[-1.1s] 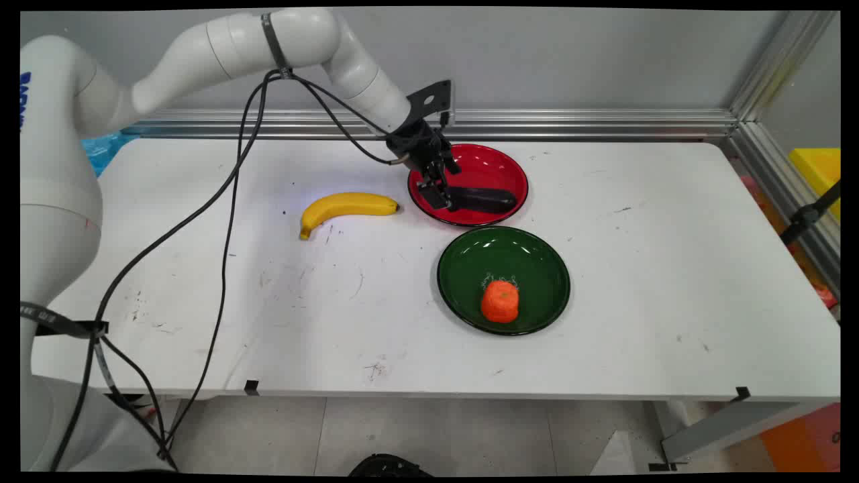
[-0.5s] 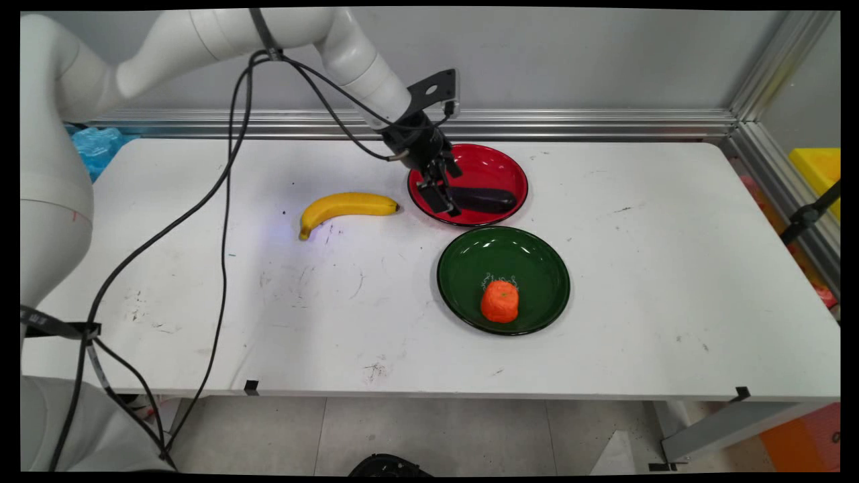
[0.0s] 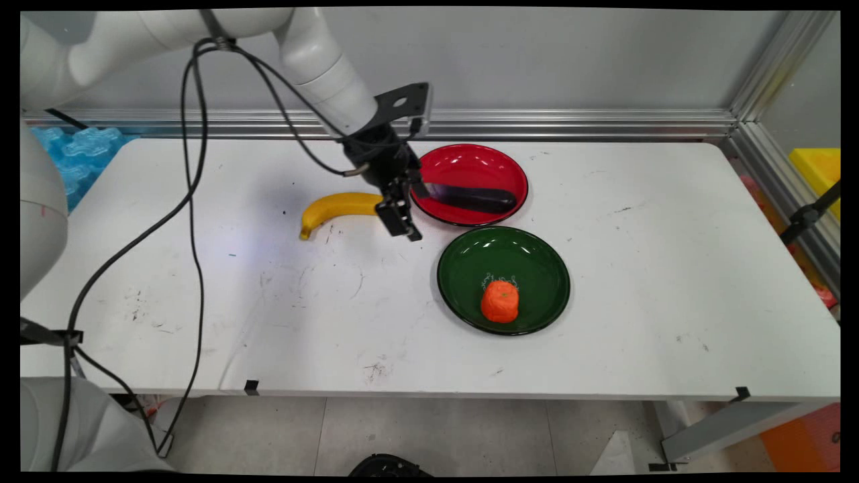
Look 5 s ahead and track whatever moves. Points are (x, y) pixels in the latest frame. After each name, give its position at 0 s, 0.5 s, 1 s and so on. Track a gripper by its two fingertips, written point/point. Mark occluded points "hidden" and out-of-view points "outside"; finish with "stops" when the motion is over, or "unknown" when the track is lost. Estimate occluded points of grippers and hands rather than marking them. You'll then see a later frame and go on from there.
orange fruit: (499, 302) (499, 302) (499, 302) (499, 302) (499, 302) (499, 302) (499, 302) (504, 291) (509, 281) (509, 242) (501, 186)
gripper: (415, 237)/(421, 195) (406, 263)/(414, 217) (435, 277)/(441, 231) (466, 291)/(470, 243) (498, 305)/(499, 256) (499, 313)/(500, 263) (494, 318)/(498, 271) (501, 304)/(504, 266) (507, 290)/(509, 261) (508, 248)/(509, 226) (499, 192)/(501, 170)

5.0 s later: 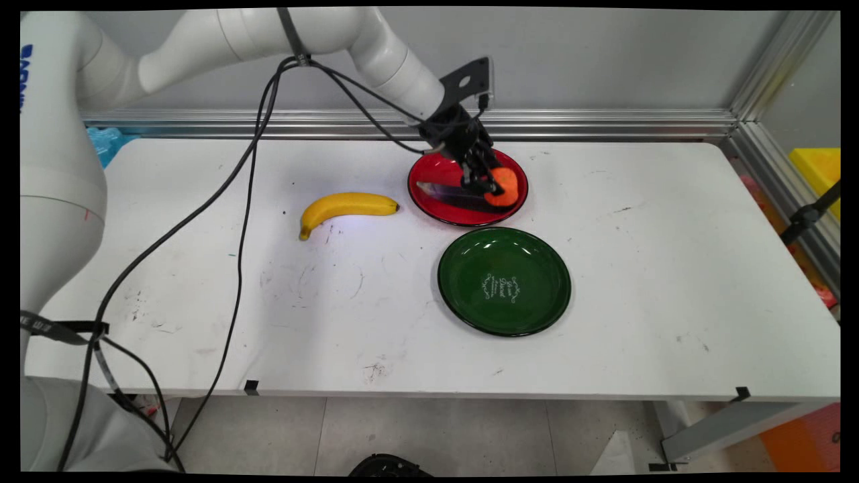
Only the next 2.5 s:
orange fruit: (501, 186) (493, 164) (486, 156) (474, 157) (470, 163) (470, 169)
gripper: (499, 192)/(501, 170) (493, 169)/(493, 150) (485, 160)/(485, 143) (473, 161)/(474, 144) (469, 167)/(470, 149) (470, 173)/(470, 154)

